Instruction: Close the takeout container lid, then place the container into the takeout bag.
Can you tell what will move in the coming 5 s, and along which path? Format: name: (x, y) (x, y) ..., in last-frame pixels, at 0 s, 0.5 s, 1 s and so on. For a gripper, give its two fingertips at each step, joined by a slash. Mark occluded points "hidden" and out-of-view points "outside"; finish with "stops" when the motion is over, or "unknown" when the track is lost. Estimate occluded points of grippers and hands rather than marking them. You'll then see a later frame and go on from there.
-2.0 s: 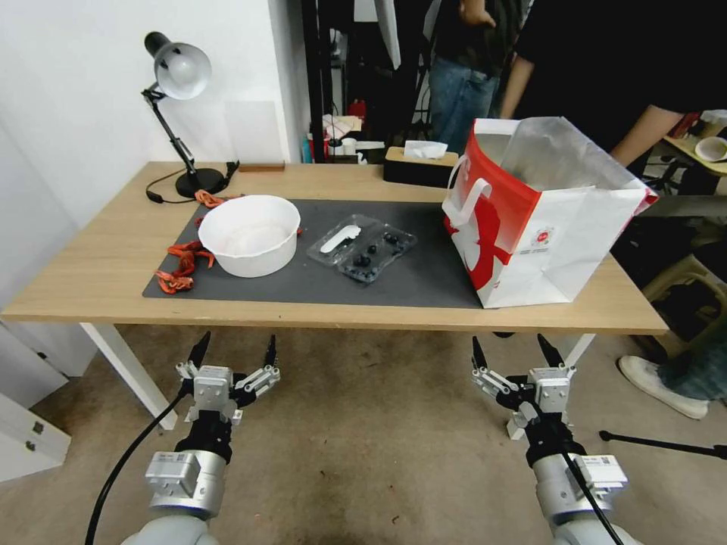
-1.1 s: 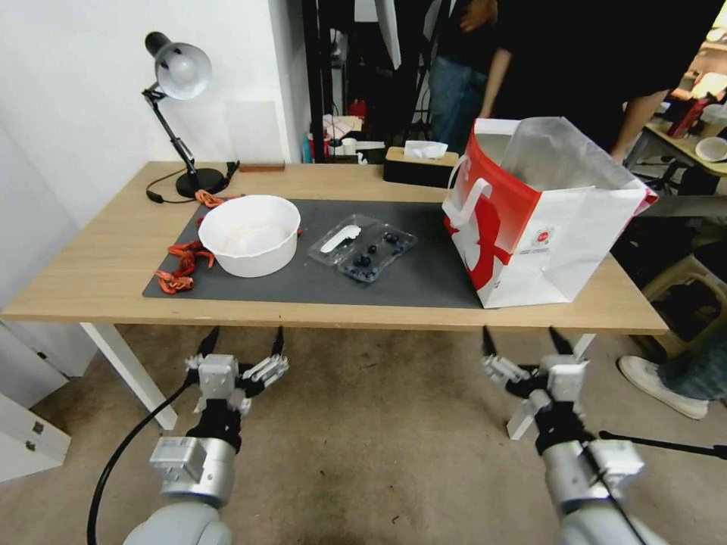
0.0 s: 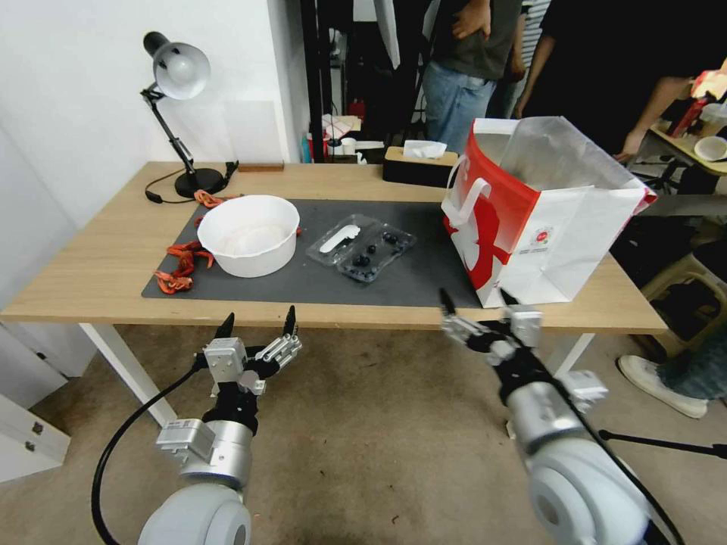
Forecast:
robot's left gripper: (236, 316)/(293, 309) (228, 318)/(285, 310) (221, 319)/(278, 311) (221, 320)/(278, 312) (221, 321)/(278, 313) (223, 321)/(279, 313) (225, 322)/(282, 313) (227, 322)/(284, 314) (224, 323)/(281, 314) stops
robot's right gripper: (492, 289)/(437, 291) (438, 274)/(390, 275) (411, 264)/(365, 266) (415, 264)/(369, 265) (416, 270)/(371, 270) (426, 272)/(381, 272) (440, 270)/(395, 268) (450, 260)/(404, 257) (459, 235)/(406, 237) (530, 287)/(460, 294) (506, 332)/(441, 338)

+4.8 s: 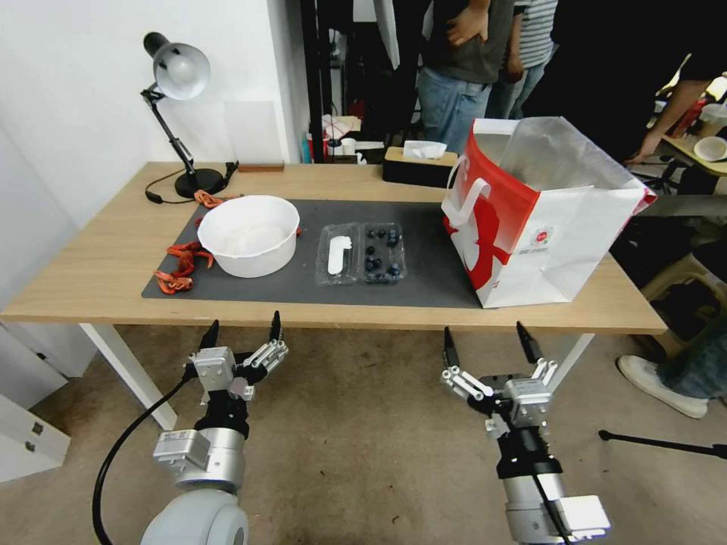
clear plastic takeout container with blueberries: (361, 252) (361, 252) (361, 252) (361, 252) (361, 252) (361, 251) (363, 248) (369, 245) (379, 245) stops
robot's left gripper: (221, 322)/(278, 314) (226, 317)/(282, 310) (300, 298)/(335, 283) (344, 294)/(357, 259) (360, 287)/(370, 247) (350, 286)/(360, 248) (343, 276)/(358, 242) (349, 258)/(373, 231) (359, 241)/(384, 216) (371, 233)/(388, 214) (381, 231)/(384, 226)
robot's right gripper: (516, 323)/(447, 330) (505, 333)/(439, 338) (505, 333)/(440, 338) (509, 335)/(444, 340) (515, 334)/(450, 338) (519, 333)/(453, 335) (517, 334)/(452, 336) (516, 336)/(451, 338) stops

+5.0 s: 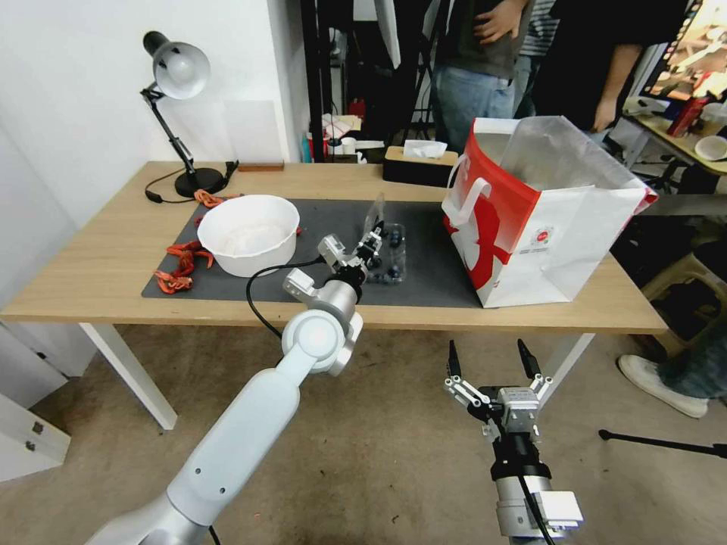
robot's left gripper: (381, 231)/(384, 226) (389, 245)/(389, 245) (395, 261)/(395, 261) (393, 264)/(393, 263) (395, 261)/(395, 261) (392, 261)/(392, 261) (390, 261)/(390, 261) (389, 261)/(389, 261) (389, 261)/(389, 261) (364, 244)/(364, 244) (309, 246)/(327, 244)
robot's right gripper: (516, 341)/(452, 343) (517, 340)/(452, 343) (518, 340)/(453, 342) (525, 321)/(462, 319) (505, 299)/(453, 290) (473, 267)/(433, 251) (432, 254)/(396, 236) (408, 259)/(384, 246) (398, 256)/(395, 254) stops

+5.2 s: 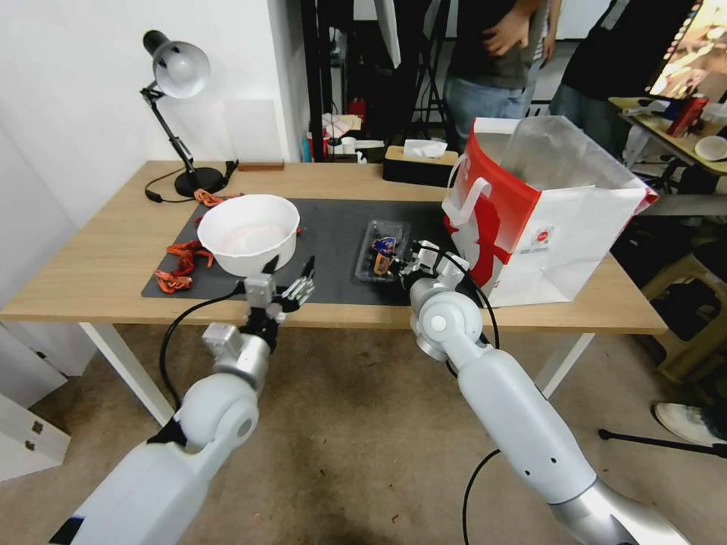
clear plastic takeout container with blueberries: (383, 251) (384, 251) (383, 250) (414, 181) (502, 131) (562, 112) hidden hidden hidden hidden hidden
robot's left gripper: (280, 258)/(313, 260) (233, 288)/(284, 290) (211, 331)/(263, 330) (212, 323)/(264, 323) (214, 321)/(266, 320) (220, 319)/(272, 319) (222, 316)/(273, 316) stops
robot's right gripper: (394, 255)/(393, 255) (395, 255)/(395, 255) (395, 254)/(395, 253) (426, 177)/(425, 177) (538, 104)/(537, 104) (590, 142)/(590, 142) (602, 152)/(579, 140) (557, 142)/(510, 131) (518, 219)/(453, 239) (536, 295)/(469, 307) (530, 331)/(469, 335)

